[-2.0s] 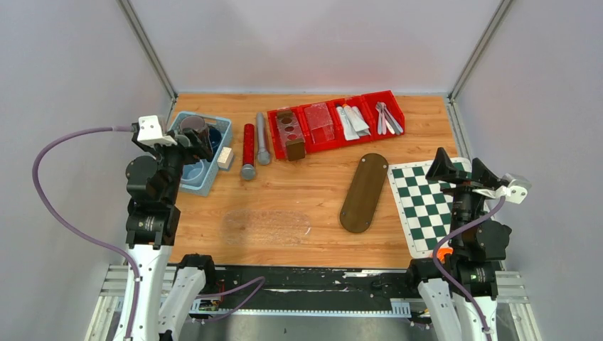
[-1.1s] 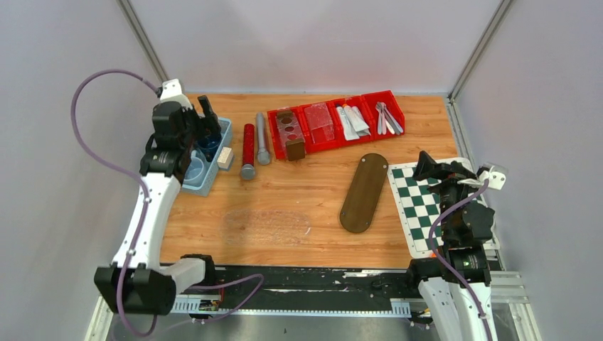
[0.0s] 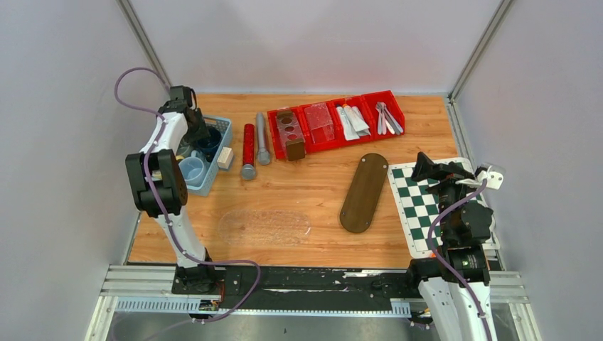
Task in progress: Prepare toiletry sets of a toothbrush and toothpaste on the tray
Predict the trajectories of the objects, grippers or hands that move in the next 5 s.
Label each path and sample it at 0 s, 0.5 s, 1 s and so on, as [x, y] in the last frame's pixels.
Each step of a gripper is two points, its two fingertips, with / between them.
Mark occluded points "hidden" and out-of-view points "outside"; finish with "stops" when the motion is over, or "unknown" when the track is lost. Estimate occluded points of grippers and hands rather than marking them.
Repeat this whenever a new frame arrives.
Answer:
dark blue mug: [209, 140] [209, 139] [208, 136] [216, 141] [229, 167] [230, 199] [233, 211] [236, 217] stops
robot's left gripper: [196, 143]/[206, 139] [202, 145]/[202, 145] [198, 139]/[198, 139] [200, 137]/[200, 137] [218, 167]/[218, 167] [216, 203]/[216, 203] [220, 212]/[220, 212] [221, 219]/[223, 218] [216, 222]/[230, 218] [230, 201]/[246, 199] [240, 209]/[248, 208]

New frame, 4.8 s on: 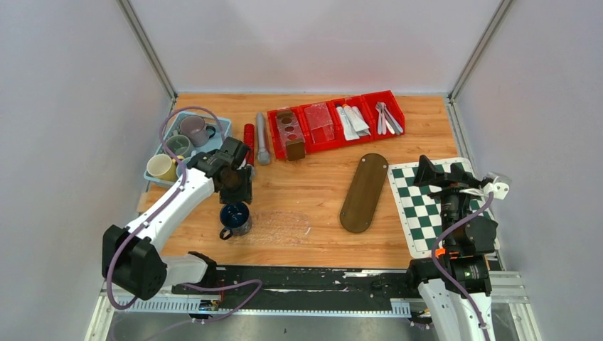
robot's left gripper: [236, 204]/[250, 202] [245, 209]/[245, 209] [243, 212]/[243, 212] [240, 215]/[240, 215] [240, 210]/[240, 210] [242, 207]/[242, 207] [234, 207]/[249, 189] [208, 168]/[235, 155] [187, 155]/[209, 139] [175, 127]/[187, 113] [178, 131]/[185, 123]

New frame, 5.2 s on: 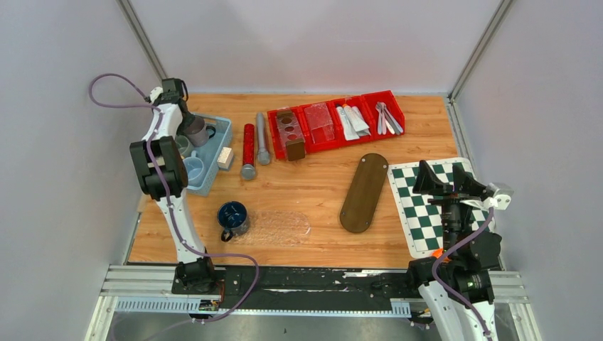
mauve mug with black handle: [197, 131] [197, 129] [195, 121] [218, 116] [258, 144] [267, 186] [267, 207] [267, 213] [268, 219] stops
robot's left gripper: [179, 133]/[186, 125] [181, 132]/[182, 132] [179, 120]/[179, 119] [209, 105]/[209, 105] [254, 127]/[254, 128] [265, 175]/[265, 175] [267, 194]/[268, 197] [267, 200]/[270, 209] [265, 179]/[276, 202] [269, 177]/[290, 192] [271, 200]/[291, 208]
robot's right gripper: [421, 160]/[452, 164] [420, 160]/[451, 163] [419, 160]/[451, 163] [420, 161]/[451, 164] [420, 161]/[451, 164] [420, 161]/[451, 164] [420, 161]/[451, 164] [418, 160]/[449, 163] [412, 159]/[443, 161] [395, 156]/[425, 157] [396, 157]/[426, 158]

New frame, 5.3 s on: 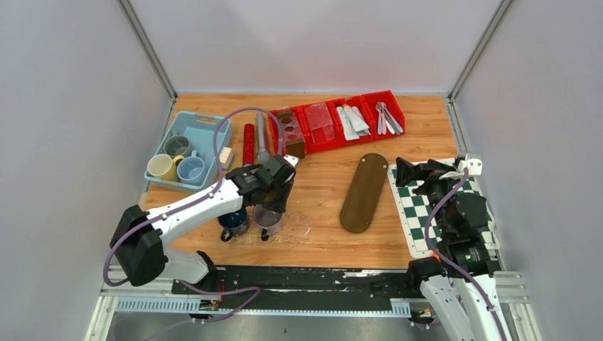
robot's left gripper: [281, 207]/[285, 209] [278, 210]/[284, 212] [280, 210]/[280, 210] [276, 206]/[276, 206] [273, 211]/[273, 211] [272, 212]/[277, 212] [263, 207]/[284, 206] [242, 172]/[271, 176] [205, 138]/[236, 138] [185, 143]/[216, 140] [181, 142]/[212, 137]
robot's right gripper: [397, 158]/[427, 159] [397, 159]/[426, 160] [398, 158]/[427, 160] [403, 158]/[432, 160] [403, 158]/[432, 160] [403, 159]/[433, 160] [402, 159]/[432, 160] [358, 162]/[380, 154] [302, 201]/[313, 181] [280, 220]/[283, 197] [274, 228]/[275, 205]

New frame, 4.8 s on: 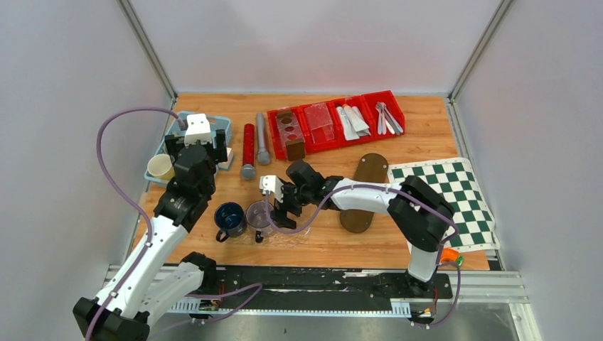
robot's left gripper: [182, 142]/[213, 138] [181, 142]/[212, 138] [181, 142]/[213, 138] [181, 142]/[213, 138] [186, 142]/[216, 140] [168, 160]/[194, 150] [168, 175]/[190, 164] [175, 178]/[186, 172] [177, 175]/[185, 170] [182, 178]/[184, 177] [178, 171]/[180, 171]
robot's right gripper: [275, 226]/[277, 202] [272, 231]/[272, 208] [270, 231]/[270, 210] [269, 232]/[268, 213] [271, 223]/[274, 199] [287, 202]/[299, 180] [290, 206]/[302, 184] stops

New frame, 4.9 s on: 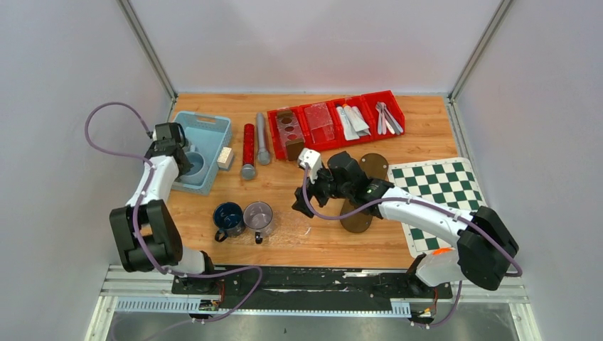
light blue mug: [192, 167] [218, 151] [252, 161] [292, 190] [294, 203] [296, 216] [297, 225] stops
robot's left gripper: [179, 174]/[181, 173] [190, 151]/[192, 151] [247, 144]/[248, 145] [290, 172]/[290, 175] [294, 203]/[294, 205] [300, 205]/[299, 212] [303, 184]/[304, 207] [258, 136]/[277, 157] [212, 139]/[241, 151] [192, 144]/[225, 149] [189, 145]/[222, 149]
robot's right gripper: [292, 207]/[305, 185] [293, 200]/[307, 178] [310, 190]/[328, 168] [332, 185]/[355, 165] [337, 184]/[361, 166] [333, 186]/[357, 168] [331, 188]/[354, 169] [314, 190]/[334, 169] [300, 202]/[314, 182] [294, 216]/[303, 196] [296, 212]/[300, 201]

